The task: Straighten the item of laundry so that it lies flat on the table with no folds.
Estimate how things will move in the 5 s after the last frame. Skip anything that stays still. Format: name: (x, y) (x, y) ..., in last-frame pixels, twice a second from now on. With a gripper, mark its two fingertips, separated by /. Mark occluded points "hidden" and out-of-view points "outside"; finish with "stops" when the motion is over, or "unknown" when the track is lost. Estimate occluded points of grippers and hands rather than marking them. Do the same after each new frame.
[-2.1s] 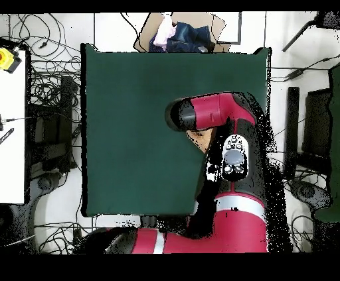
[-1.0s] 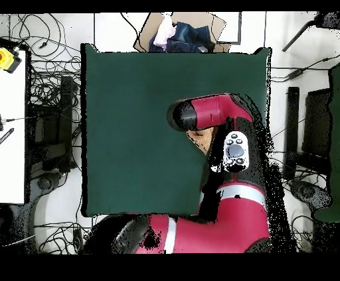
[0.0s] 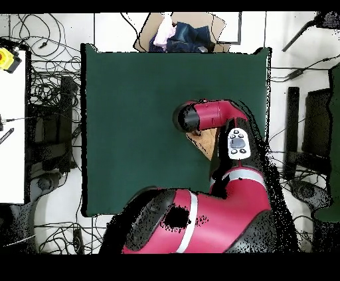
gripper: (195, 108)/(203, 104) (193, 105)/(201, 101) (193, 105)/(201, 101) (193, 104)/(202, 101) (193, 104)/(202, 101) (193, 104)/(202, 101) (193, 104)/(202, 101) (187, 106)/(196, 102) (197, 113)/(208, 110) (215, 108)/(226, 105) (212, 109)/(223, 105)

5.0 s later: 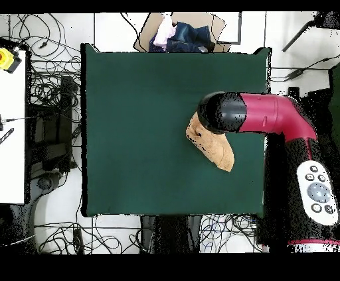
gripper: (212, 109)/(223, 105) (208, 106)/(218, 102) (207, 109)/(217, 105) (202, 111)/(212, 107) (195, 112)/(203, 108) (193, 116)/(201, 112) (195, 113)/(204, 109) (195, 113)/(203, 109) (187, 111)/(196, 107) (190, 109)/(199, 105) (204, 107)/(213, 104)

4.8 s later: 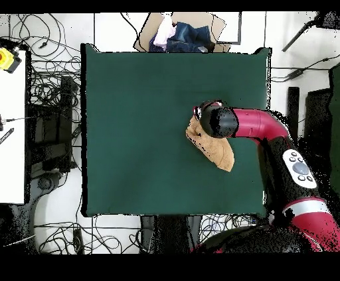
gripper: (197, 107)/(206, 104) (208, 105)/(218, 103) (217, 103)/(226, 100) (216, 105)/(225, 102) (212, 104)/(221, 100) (212, 97)/(221, 94) (209, 95)/(218, 92) (199, 104)/(208, 100) (205, 112)/(213, 107) (215, 109)/(223, 104) (221, 109)/(229, 104)

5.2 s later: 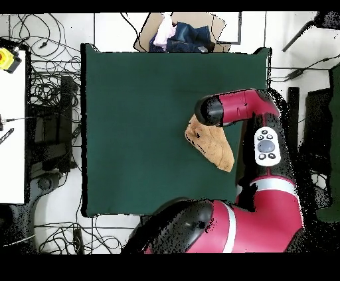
gripper: (222, 110)/(231, 105) (227, 113)/(235, 108) (226, 115)/(234, 110) (230, 116)/(238, 111) (234, 114)/(243, 110) (237, 113)/(246, 110) (234, 114)/(243, 111) (228, 116)/(237, 113) (218, 120)/(226, 117) (213, 126)/(222, 122) (212, 129)/(221, 125)

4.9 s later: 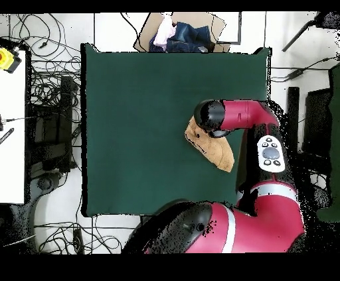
gripper: (212, 128)/(221, 124) (208, 131)/(217, 127) (207, 130)/(216, 127) (207, 130)/(216, 127) (208, 129)/(214, 126) (211, 127)/(211, 127) (211, 128)/(211, 128) (207, 129)/(207, 129) (200, 130)/(200, 130) (216, 133)/(216, 133) (224, 127)/(225, 127)

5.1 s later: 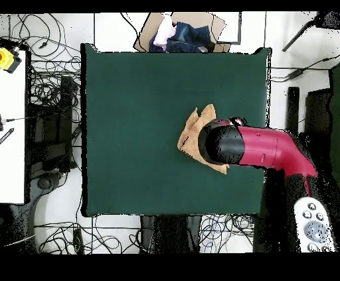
gripper: (223, 126)/(224, 126) (207, 130)/(216, 126) (197, 137)/(206, 132) (193, 138)/(201, 133) (197, 135)/(205, 131) (206, 123)/(215, 119) (207, 105)/(216, 101) (199, 106)/(208, 102) stops

